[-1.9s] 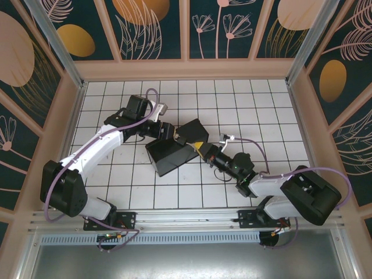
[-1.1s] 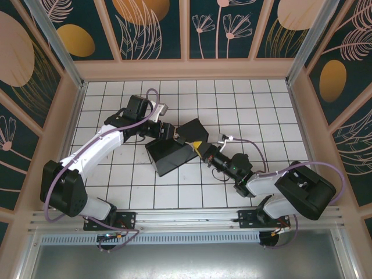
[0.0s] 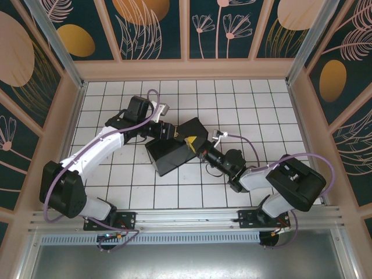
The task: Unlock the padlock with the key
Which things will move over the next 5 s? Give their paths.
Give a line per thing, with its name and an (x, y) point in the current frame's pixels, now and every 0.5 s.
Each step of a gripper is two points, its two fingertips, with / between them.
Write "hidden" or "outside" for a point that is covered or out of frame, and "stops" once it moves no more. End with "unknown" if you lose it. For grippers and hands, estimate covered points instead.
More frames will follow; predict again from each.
robot's left gripper: (169, 131)/(176, 132) (167, 129)/(176, 131) (164, 123)/(174, 125) (155, 122)/(166, 123) (155, 123)/(165, 124) (157, 127)/(167, 127) (158, 127)/(167, 128) (159, 128)/(167, 129) (159, 128)/(167, 129) (159, 128)/(168, 129) (161, 131)/(168, 131)
robot's right gripper: (189, 138)/(189, 138) (188, 139)/(188, 142) (197, 142)/(201, 145) (178, 152)/(184, 146) (191, 157)/(194, 150) (185, 154)/(187, 147) (182, 151)/(184, 146) (182, 149)/(183, 145) (183, 148)/(184, 144) (183, 145)/(183, 143) (183, 143)/(184, 142)

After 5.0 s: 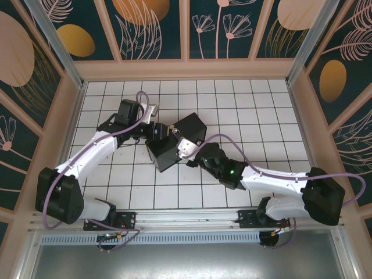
black box with Starry Night lid: (176, 142) (176, 140) (176, 140) (176, 140) (176, 138) (174, 138) (175, 139) (175, 143) (179, 144) (184, 141) (186, 138)
small black padlock: (178, 135) (180, 132) (180, 132) (179, 131) (179, 130) (177, 130) (177, 132) (176, 136) (180, 138) (185, 135) (188, 132)
silver keys on a ring: hidden (188, 138) (187, 136) (186, 135) (186, 134) (185, 136) (184, 137) (183, 142) (184, 145) (188, 144) (190, 141)
robot's left gripper: (161, 131)/(168, 131) (161, 131)/(168, 132) (160, 129)/(168, 130) (156, 123)/(165, 124) (155, 125)/(164, 126) (156, 130)/(164, 132) (156, 132)/(163, 133) (159, 132)/(167, 134) (154, 129)/(163, 131) (166, 138)/(172, 140) (167, 135)/(173, 137)
robot's right gripper: (183, 143)/(184, 142) (189, 136)/(189, 135) (188, 128)/(194, 123) (179, 134)/(185, 128) (183, 129)/(187, 127) (180, 131)/(184, 130) (181, 135)/(182, 135) (181, 136)/(182, 137) (185, 138)/(186, 139) (189, 138)/(189, 139) (190, 130)/(191, 131)

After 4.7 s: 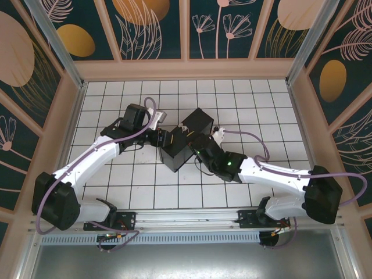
silver keys on a ring: (190, 142) (191, 140) (191, 138) (191, 140) (188, 142) hidden (190, 140) (189, 142) (188, 142) (185, 141) (181, 140)
robot's left gripper: (167, 137)/(173, 139) (168, 135)/(174, 137) (171, 137)/(177, 139) (170, 136)/(175, 138) (171, 136)/(175, 137) (169, 133)/(176, 134) (174, 138)/(181, 139) (174, 139)/(181, 140) stops
robot's right gripper: (192, 135)/(192, 136) (189, 130)/(190, 131) (189, 131)/(191, 132) (187, 132)/(188, 133) (188, 138)/(189, 139) (185, 130)/(186, 131) (182, 132)/(187, 135) (192, 139)/(199, 142) (192, 136)/(200, 139) (192, 135)/(194, 137) (190, 134)/(190, 135)

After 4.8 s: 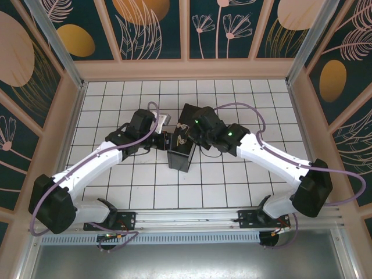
black box with Starry Night lid: (186, 137) (183, 136) (181, 135) (177, 134) (182, 134) (186, 133) (185, 131) (184, 129) (184, 129) (184, 129) (182, 125)
small black padlock: (184, 133) (182, 132) (180, 130) (178, 129) (183, 126) (188, 122) (207, 115) (224, 143) stops
silver keys on a ring: (182, 140) (179, 139) (177, 137) (175, 136) (182, 133) (189, 132) (200, 120) (221, 148) (219, 149) stops
robot's left gripper: (172, 140)/(178, 141) (171, 140)/(177, 141) (170, 139)/(177, 141) (164, 140)/(173, 142) (163, 143)/(172, 146) (170, 141)/(178, 144) (167, 139)/(176, 141) (163, 130)/(173, 132) (169, 157)/(178, 160) (165, 140)/(174, 140) (175, 112)/(181, 110)
robot's right gripper: (189, 134)/(190, 135) (186, 131)/(188, 133) (185, 130)/(186, 131) (181, 127)/(181, 128) (184, 124)/(184, 124) (191, 121)/(192, 121) (210, 110)/(210, 111) (226, 129)/(233, 133) (199, 81)/(206, 82) (202, 96)/(209, 99) (191, 136)/(194, 138)

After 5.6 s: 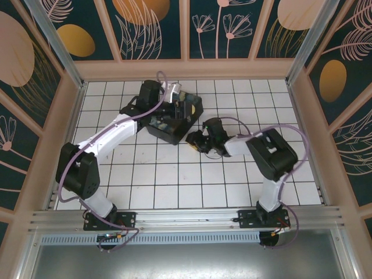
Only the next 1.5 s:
robot's left gripper: (187, 109)/(194, 109) (126, 109)/(146, 107) (101, 130)/(122, 128) (101, 127)/(121, 125)
robot's right gripper: (186, 140)/(190, 144) (228, 119)/(246, 123) (249, 133)/(268, 136) (250, 125)/(270, 128)

